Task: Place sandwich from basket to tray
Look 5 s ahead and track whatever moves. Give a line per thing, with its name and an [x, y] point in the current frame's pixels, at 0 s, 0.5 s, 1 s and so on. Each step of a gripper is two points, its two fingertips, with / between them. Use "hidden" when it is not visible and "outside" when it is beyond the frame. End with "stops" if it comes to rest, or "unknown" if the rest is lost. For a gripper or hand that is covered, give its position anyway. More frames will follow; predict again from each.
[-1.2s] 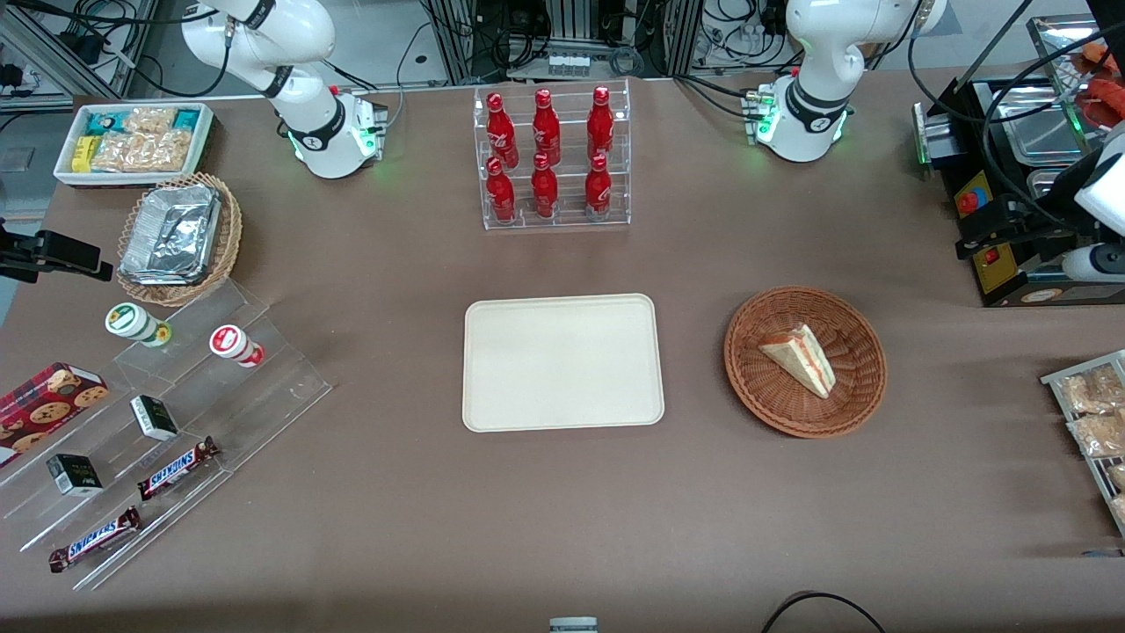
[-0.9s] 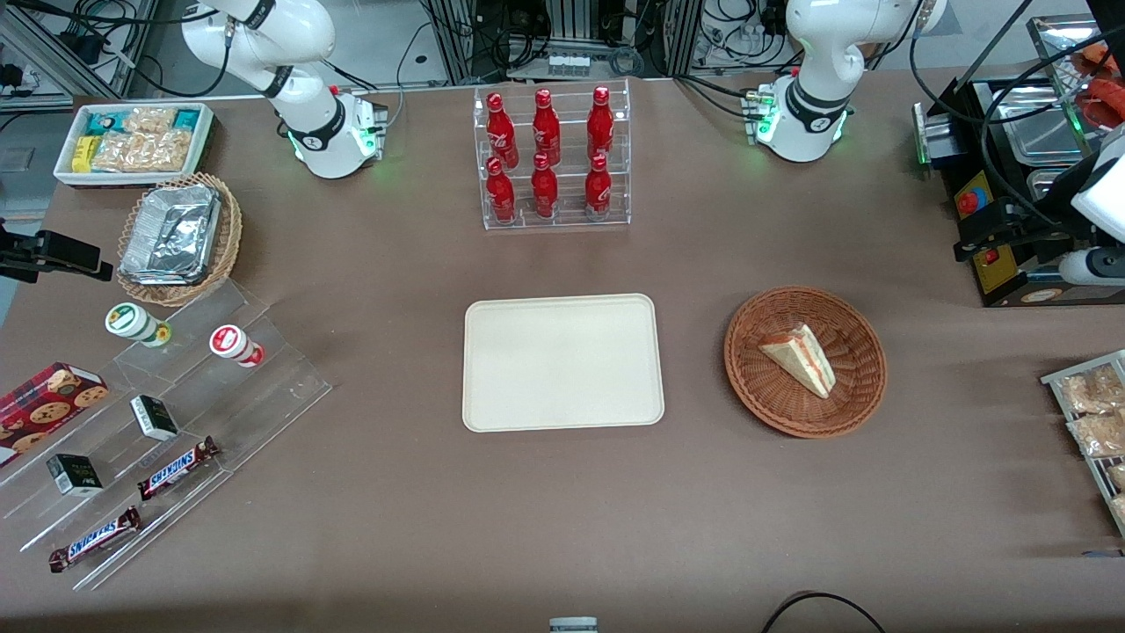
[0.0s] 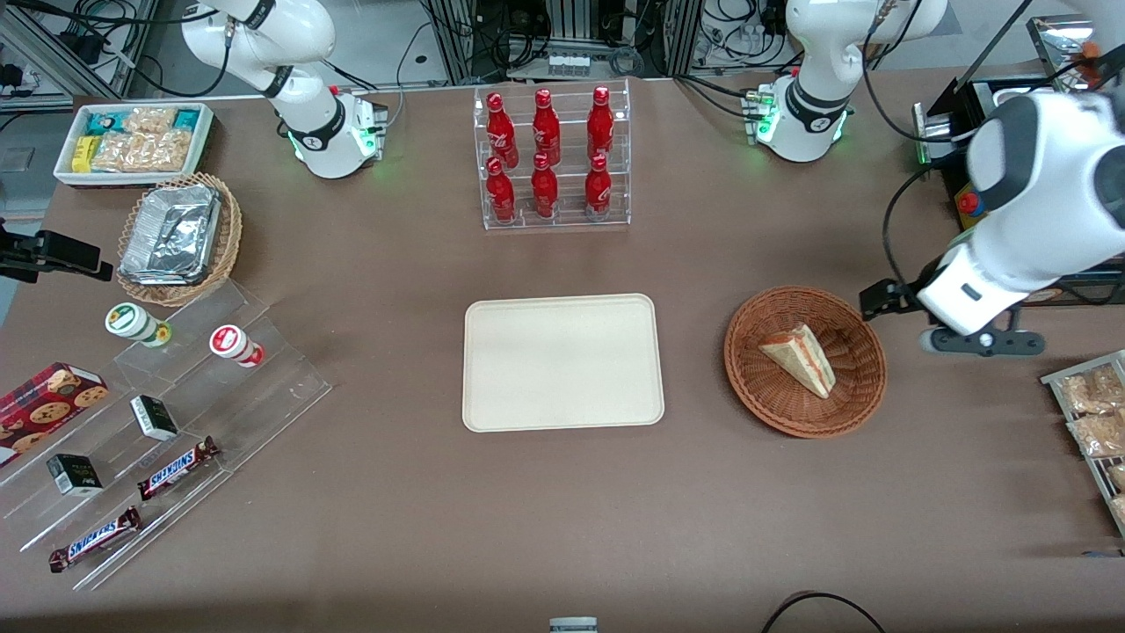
triangular sandwich: [800, 359] [800, 359] [800, 359] [800, 359] [800, 359] [800, 359] [800, 359] [795, 359] [717, 360] [640, 362] [615, 363]
gripper: [868, 315]/[929, 317] [826, 335]/[877, 325] [827, 350]/[857, 315] [809, 356]/[831, 318] [794, 369]/[813, 330] [791, 365]/[806, 332] [796, 356]/[803, 342] [793, 347]/[800, 340] [717, 332]/[726, 328] [633, 341]/[642, 337] [566, 344]/[575, 340]

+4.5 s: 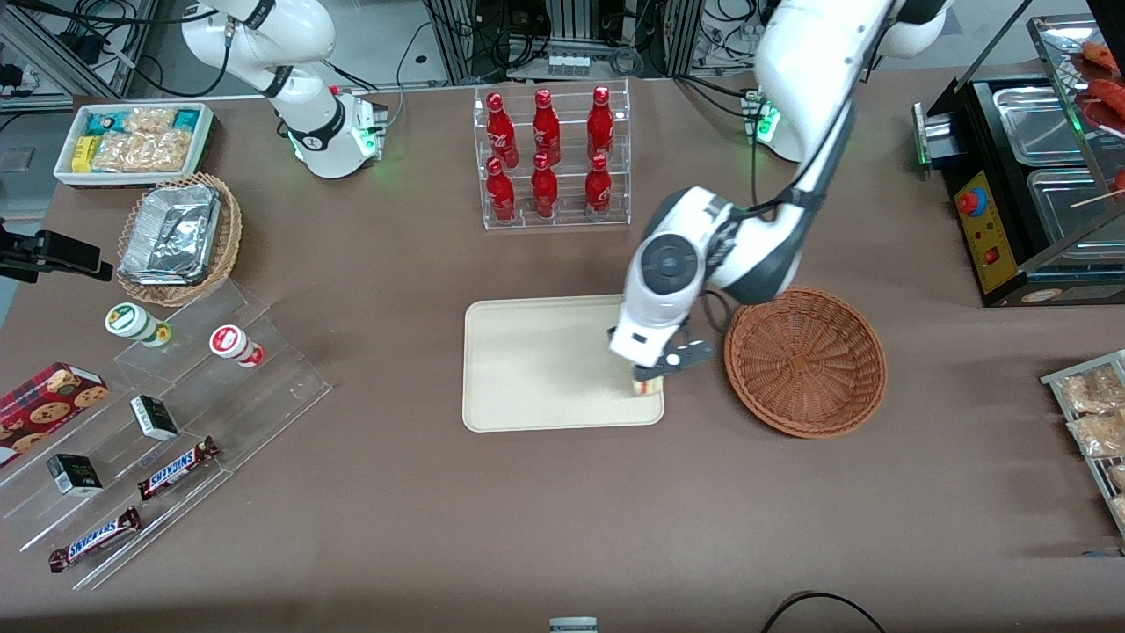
triangular sandwich: [642, 362] [617, 363] [593, 365] [568, 366] [562, 365] stops
gripper: [639, 340]/[649, 337] [569, 343]/[577, 339] [565, 353]/[573, 349] [560, 352]/[569, 348] [553, 353]/[568, 346] [537, 362]/[577, 341] [533, 345]/[580, 323] [624, 364]/[678, 344] [712, 383]/[769, 368] [798, 361]/[858, 355] [883, 284]/[950, 289]

